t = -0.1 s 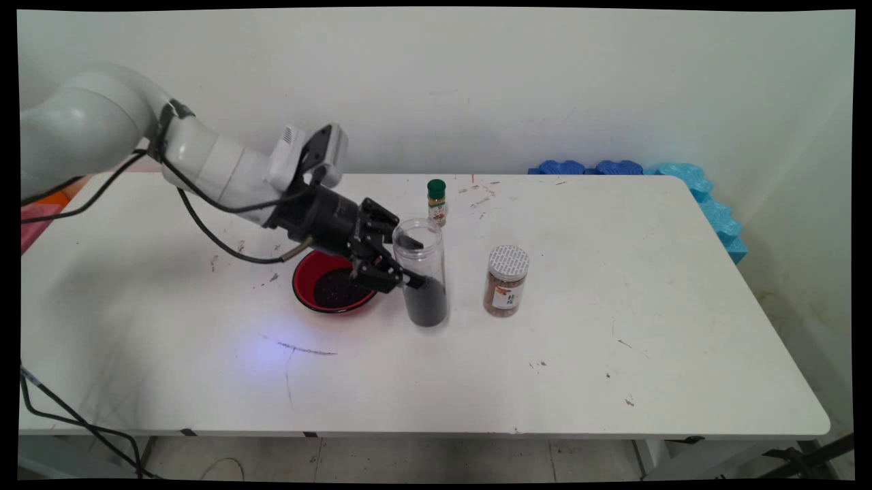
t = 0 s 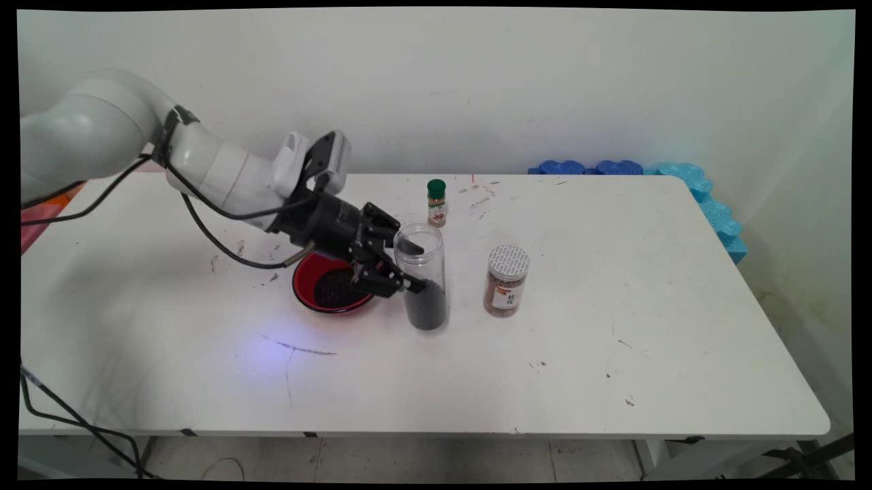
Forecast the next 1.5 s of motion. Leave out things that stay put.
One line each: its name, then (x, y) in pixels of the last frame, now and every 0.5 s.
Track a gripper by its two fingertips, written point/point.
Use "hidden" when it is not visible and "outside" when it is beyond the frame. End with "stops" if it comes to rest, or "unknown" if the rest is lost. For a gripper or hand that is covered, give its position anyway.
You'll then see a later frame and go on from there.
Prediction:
clear jar with dark contents: (422, 276) (426, 288) stops
black robot gripper: (422, 252)/(424, 286) (425, 263)/(428, 296) stops

